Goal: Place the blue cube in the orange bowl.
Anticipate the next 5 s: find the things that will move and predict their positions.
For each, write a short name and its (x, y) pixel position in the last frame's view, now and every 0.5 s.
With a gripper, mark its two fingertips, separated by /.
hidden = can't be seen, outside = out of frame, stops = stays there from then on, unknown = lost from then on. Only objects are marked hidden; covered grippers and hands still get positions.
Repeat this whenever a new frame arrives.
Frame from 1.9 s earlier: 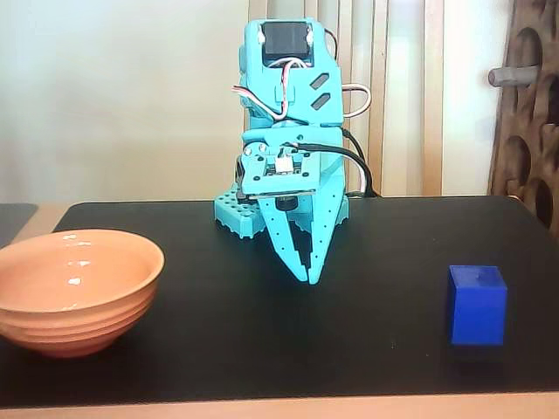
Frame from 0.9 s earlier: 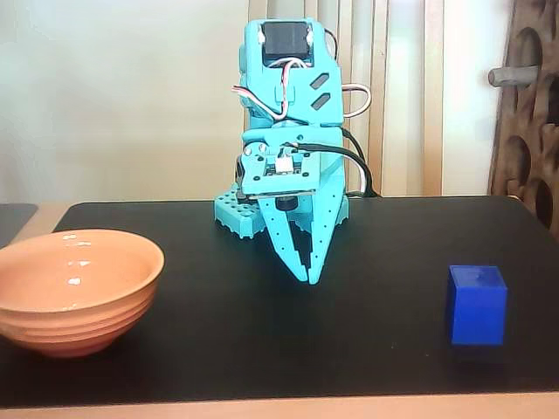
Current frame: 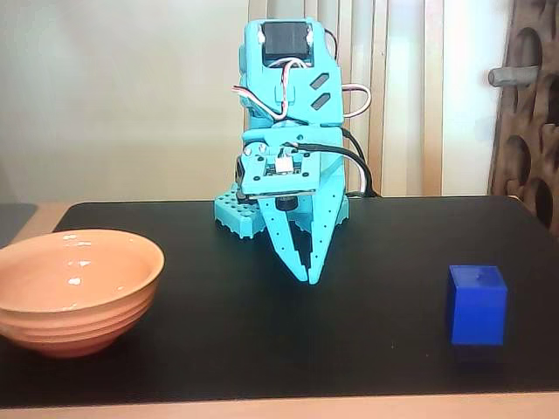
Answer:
gripper: (308, 283)/(308, 283) (309, 284)/(302, 285) (309, 285)/(230, 289) (309, 285)/(227, 289) (309, 285)/(227, 289) (309, 284)/(227, 288) (322, 240)/(236, 247) (335, 175)/(245, 183) (401, 141)/(309, 156) (490, 136)/(401, 167) (542, 124)/(455, 169)

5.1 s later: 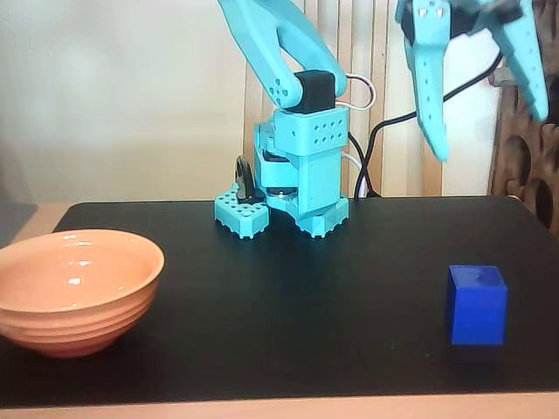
blue cube: (477, 305) (477, 305) (477, 305) (476, 304) (470, 301) (469, 303) (476, 299) (476, 299) (491, 267) (488, 189) (395, 158)
gripper: (542, 129)/(455, 175) (530, 186)/(439, 227) (506, 253)/(413, 281) (524, 281)/(430, 309) (499, 303)/(409, 323) (500, 309)/(437, 324) (505, 308)/(458, 320) (505, 308)/(458, 320) (518, 284)/(471, 300) (526, 197)/(476, 223) (406, 99)/(349, 121)

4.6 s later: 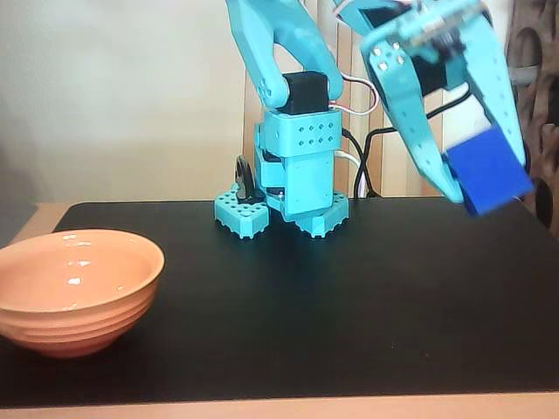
blue cube: (486, 171) (373, 155) (259, 139) (145, 123) (109, 163) (89, 189) (70, 209) (53, 231) (58, 265) (56, 280) (63, 281)
gripper: (521, 172)/(470, 200) (370, 94)/(313, 113) (235, 115)/(183, 117) (166, 140)/(122, 135) (130, 185)/(91, 178) (111, 223)/(77, 213) (83, 220)/(46, 209) (67, 253)/(29, 241) (72, 289)/(35, 275) (71, 305)/(34, 291) (71, 305)/(34, 292)

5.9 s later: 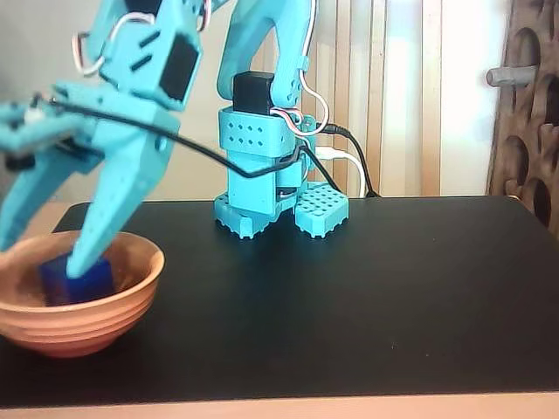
gripper: (66, 280)/(1, 258) (81, 197)/(9, 179) (167, 130)/(74, 119) (295, 124)/(191, 120) (307, 156)/(213, 154) (306, 207)/(217, 205) (304, 260)/(222, 260) (310, 279)/(231, 280) (307, 283)/(301, 283) (302, 283)/(302, 283) (301, 284)/(301, 284)

